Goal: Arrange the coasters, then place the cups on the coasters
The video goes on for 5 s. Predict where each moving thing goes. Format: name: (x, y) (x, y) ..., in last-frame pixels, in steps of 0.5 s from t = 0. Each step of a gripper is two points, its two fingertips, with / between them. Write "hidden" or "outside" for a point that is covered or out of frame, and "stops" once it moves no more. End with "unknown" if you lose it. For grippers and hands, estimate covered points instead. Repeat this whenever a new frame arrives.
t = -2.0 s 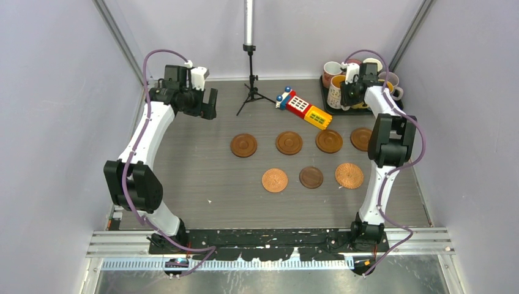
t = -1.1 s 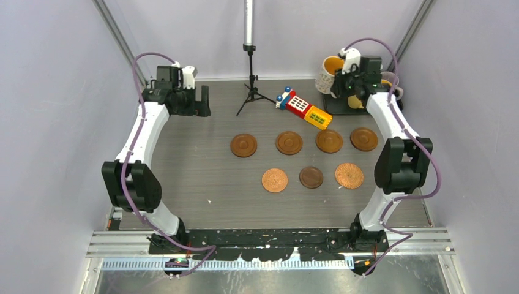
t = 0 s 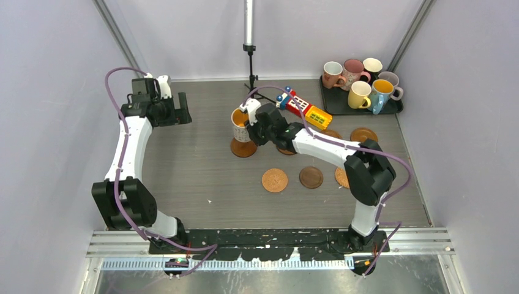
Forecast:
white patterned mug with orange interior: (242, 125) (241, 132) (239, 137) stops
robot's right gripper: (252, 136)/(255, 133) (250, 143)/(254, 140) (249, 148)/(252, 145) (249, 148)/(252, 146) (243, 150)/(253, 143) (248, 141)/(259, 133) (314, 98)/(327, 95) (371, 91)/(383, 91) (378, 98)/(387, 99) (376, 100)/(384, 101) (376, 101)/(383, 102)

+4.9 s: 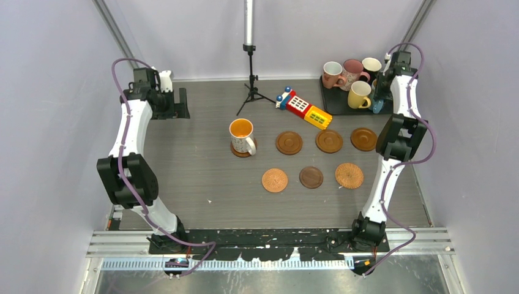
blue mug with orange interior: (380, 95) (380, 95) (380, 95) (380, 95) (380, 94) (379, 94) (380, 91) (383, 81) (386, 64) (328, 90) (296, 112)
robot's right gripper: (376, 101)/(383, 102) (377, 102)/(383, 102) (376, 102)/(383, 103) (377, 103)/(381, 104) (377, 102)/(381, 103) (377, 102)/(382, 102) (379, 99)/(383, 100) (383, 88)/(388, 89) (387, 69)/(392, 70) (331, 84)/(335, 83) (300, 137)/(304, 135)

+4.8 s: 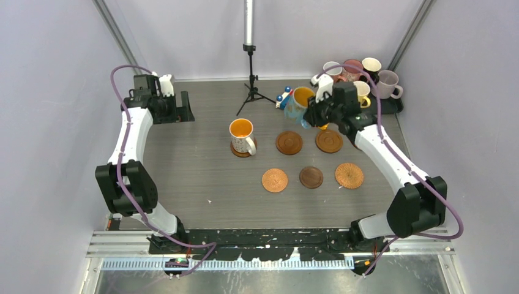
blue mug with orange interior: (298, 106) (293, 119) (289, 133) stops
robot's right gripper: (306, 116)/(310, 114) (297, 141)/(301, 139) (295, 141)/(299, 138) (296, 144)/(299, 142) (297, 144)/(300, 141) (295, 145)/(305, 136) (325, 96)/(339, 91) (382, 85)/(397, 86) (390, 86)/(405, 87) (392, 93)/(407, 90) (390, 96)/(404, 91)

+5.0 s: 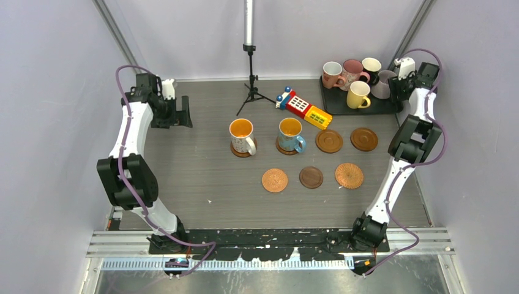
lilac mug: (387, 84) (387, 84) (387, 84) (385, 85) (384, 86) (383, 88) (383, 90) (385, 89) (393, 74) (365, 74) (340, 108)
robot's right gripper: (390, 96)/(404, 91) (392, 92)/(405, 87) (389, 98)/(398, 94) (383, 99)/(391, 97) (384, 95)/(390, 94) (386, 96)/(389, 96) (385, 99)/(388, 99) (387, 98)/(390, 98) (392, 83)/(396, 84) (373, 75)/(377, 74) (345, 121)/(349, 120)

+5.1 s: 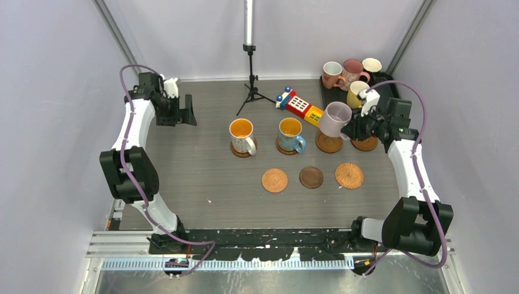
lilac mug: (336, 120) (333, 128) (331, 134) stops
robot's right gripper: (343, 129)/(346, 128) (340, 137)/(343, 135) (338, 141)/(341, 139) (338, 143)/(341, 141) (337, 145)/(345, 139) (352, 119)/(365, 113) (361, 98)/(375, 96) (361, 102)/(374, 99) (359, 107)/(369, 105) (362, 106)/(364, 105) (362, 106)/(364, 106)

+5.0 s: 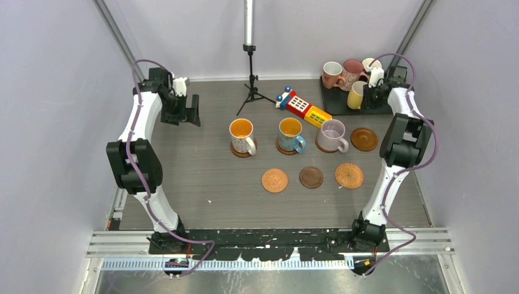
yellow mug: (358, 96) (355, 72) (308, 107) (276, 153) (273, 168) (274, 170) stops
robot's left gripper: (179, 124)/(200, 124) (181, 127)/(202, 127) (181, 136)/(202, 137) (181, 138)/(202, 140) stops
robot's right gripper: (361, 107)/(364, 106) (360, 85)/(363, 84) (313, 119)/(316, 117) (281, 171)/(283, 169) (286, 182)/(289, 180) (282, 184)/(285, 182) (284, 186)/(286, 184) (279, 188)/(288, 182) (279, 191)/(288, 185) (279, 192)/(292, 182) (286, 144)/(303, 135)

